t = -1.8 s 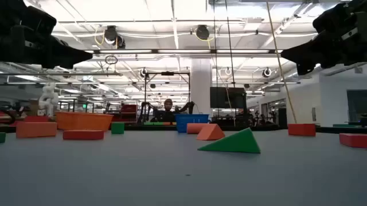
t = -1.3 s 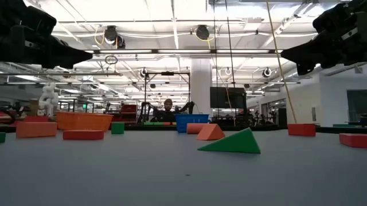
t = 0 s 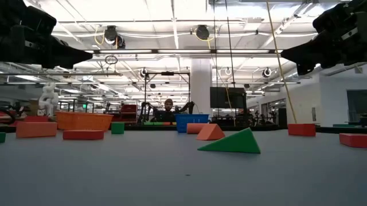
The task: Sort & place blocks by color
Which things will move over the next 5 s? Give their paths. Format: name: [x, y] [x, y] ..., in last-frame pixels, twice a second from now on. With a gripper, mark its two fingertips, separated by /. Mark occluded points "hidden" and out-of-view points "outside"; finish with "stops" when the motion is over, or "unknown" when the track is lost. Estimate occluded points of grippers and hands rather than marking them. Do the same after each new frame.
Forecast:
robot's left gripper: [92, 57]/[91, 56] [92, 57]/[91, 56] [93, 42]/[92, 42] [94, 23]/[94, 21] [116, 36]/[120, 31] [119, 76]/[123, 75] [120, 82]/[124, 83] [114, 111]/[117, 113] [116, 116]/[120, 117] [121, 113]/[125, 114] [120, 116]/[125, 117]
robot's right gripper: [284, 61]/[284, 61] [284, 61]/[284, 61] [283, 56]/[283, 56] [277, 43]/[277, 43] [279, 22]/[277, 30] [269, 12]/[266, 26] [260, 23]/[258, 36] [262, 11]/[259, 27] stops

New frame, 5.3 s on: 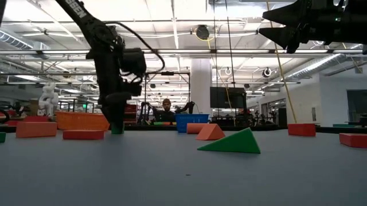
green cube: [118, 128] [119, 128] [122, 127] [170, 82] [187, 91] hidden hidden hidden hidden hidden hidden
robot's left gripper: [115, 130]/[120, 132] [116, 132]/[120, 135] [121, 129]/[123, 130] [171, 83]/[174, 82] [186, 93]/[190, 93] [183, 90]/[194, 86] [202, 48]/[204, 36] [209, 32]/[213, 22] [215, 33]/[222, 20] [193, 26]/[199, 15] [149, 30]/[151, 19]
robot's right gripper: [262, 13]/[259, 28] [261, 15]/[259, 29] [261, 16]/[259, 30] [261, 16]/[259, 30] [261, 17]/[259, 30] [261, 17]/[258, 32] [260, 20]/[259, 33] [260, 58]/[261, 64] [259, 46]/[265, 52] [249, 56]/[256, 62] [262, 76]/[274, 76]

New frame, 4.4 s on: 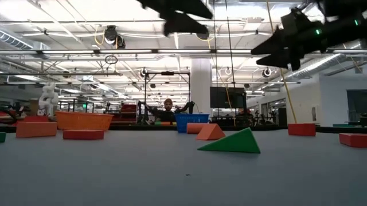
red rectangular block: [302, 130] [302, 130] [302, 130] [302, 130] [302, 130] [301, 130] [308, 112] [328, 68] hidden hidden hidden
robot's left gripper: [203, 31]/[209, 18] [152, 25]/[153, 13] [148, 48]/[149, 40] [146, 48]/[149, 40] [143, 38]/[143, 28] [143, 36]/[144, 25] [144, 31]/[145, 20] [143, 36]/[145, 26] [142, 39]/[145, 29] [142, 39]/[145, 29] [142, 35]/[145, 25]
robot's right gripper: [250, 51]/[256, 60] [259, 70]/[270, 70] [283, 101]/[296, 96] [292, 112]/[309, 107] [295, 127]/[313, 123] [297, 128]/[307, 125] [300, 128]/[307, 127] [291, 68]/[290, 77] outside outside outside

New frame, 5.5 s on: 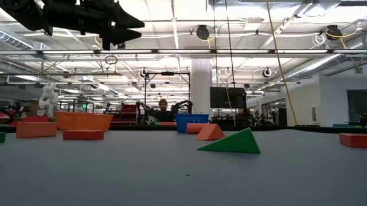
robot's left gripper: [142, 34]/[145, 25] [142, 35]/[145, 26] [142, 35]/[145, 26] [141, 44]/[145, 36] [140, 49]/[144, 42] [140, 49]/[144, 42] [140, 49]/[144, 41] [140, 49]/[144, 41] [139, 54]/[142, 47] stops
robot's right gripper: outside outside [361, 81]/[336, 88] [361, 118]/[321, 118] outside/[322, 118] outside/[332, 136] outside/[347, 136] outside outside outside outside

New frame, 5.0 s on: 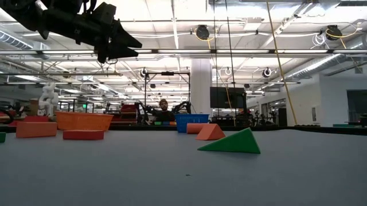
flat orange block: hidden hidden hidden hidden hidden [288, 86] [227, 48] [200, 39] [193, 39] [193, 39] [193, 42]
robot's left gripper: [139, 54]/[142, 46] [139, 54]/[143, 46] [139, 54]/[143, 46] [139, 53]/[143, 45] [139, 53]/[143, 45] [142, 45]/[144, 38] [145, 34]/[146, 24] [160, 22]/[157, 9] [190, 35]/[189, 23] [201, 37]/[202, 26] [200, 39]/[201, 32]
robot's right gripper: outside outside outside outside outside [297, 86]/[299, 91] [222, 50]/[224, 51] [195, 41]/[195, 45] [194, 39]/[193, 43] [194, 42]/[193, 46] [193, 46]/[195, 54]

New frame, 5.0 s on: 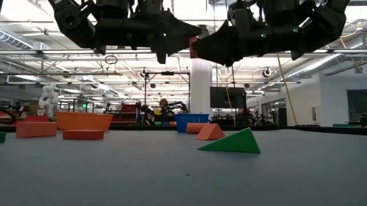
flat orange block: [193, 42] [159, 54] [107, 81] [90, 106] hidden hidden hidden hidden hidden hidden hidden
robot's left gripper: [199, 39]/[201, 31] [164, 55]/[168, 52] [107, 83]/[113, 84] [86, 100]/[93, 104] [87, 101]/[99, 106] [134, 69]/[141, 64] [149, 74]/[153, 66] [161, 80]/[163, 72] [163, 86]/[165, 79] [163, 86]/[167, 81] [160, 90]/[163, 85]
robot's right gripper: [193, 48]/[195, 55] [194, 50]/[195, 56] [194, 48]/[195, 55] [193, 46]/[195, 54] [193, 47]/[195, 54] [194, 48]/[195, 56] [207, 92]/[211, 95] [219, 100]/[212, 98] [217, 96]/[209, 98] [217, 127]/[206, 127] [223, 131]/[212, 130]

